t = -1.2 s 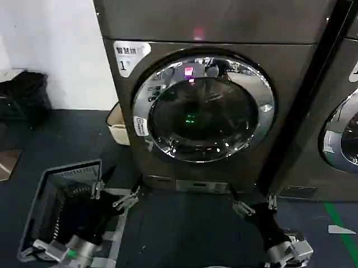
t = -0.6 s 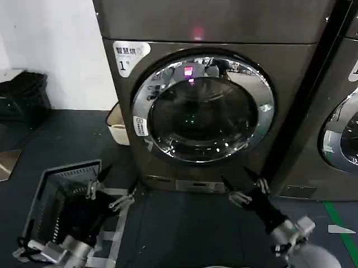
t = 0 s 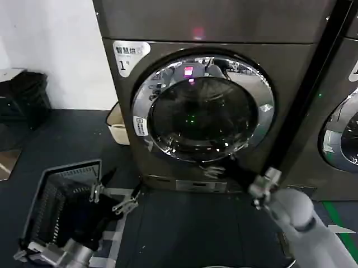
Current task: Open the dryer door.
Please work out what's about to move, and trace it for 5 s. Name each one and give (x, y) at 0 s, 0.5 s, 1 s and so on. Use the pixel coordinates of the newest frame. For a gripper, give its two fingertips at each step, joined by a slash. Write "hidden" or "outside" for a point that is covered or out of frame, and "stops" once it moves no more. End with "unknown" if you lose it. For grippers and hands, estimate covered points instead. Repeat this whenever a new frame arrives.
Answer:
round chrome and glass dryer door: (204, 109) (204, 109) (204, 109) (203, 112) (203, 117) (206, 129) (217, 146) (232, 162) (251, 173) (299, 175) (318, 167)
left gripper: (116, 167)/(142, 181) (116, 168)/(142, 181) (112, 166)/(140, 178) (100, 168)/(126, 178) (80, 162)/(105, 170) (77, 145)/(99, 152) (122, 137)/(139, 149) (173, 143)/(189, 161) (212, 155)/(228, 176) (250, 161)/(268, 184) (272, 158)/(292, 181)
right gripper: (196, 164)/(215, 151) (164, 149)/(180, 137) (140, 140)/(155, 127) (137, 153)/(152, 135) (141, 171)/(152, 149) (159, 201)/(163, 175) (200, 216)/(203, 191) (264, 200)/(271, 177) outside outside outside

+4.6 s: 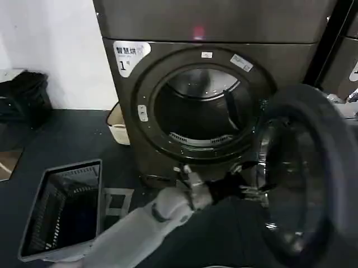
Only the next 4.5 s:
round chrome and glass dryer door: (310, 175) (320, 165) (329, 155) (334, 149) stops
left gripper: (258, 162)/(276, 185) (275, 157)/(296, 179) (293, 151)/(316, 173) (288, 146)/(312, 171) (242, 147)/(262, 176) (166, 163)/(179, 186) (104, 181)/(109, 207) (63, 187)/(67, 215) (49, 188)/(52, 216) (42, 188)/(44, 214)

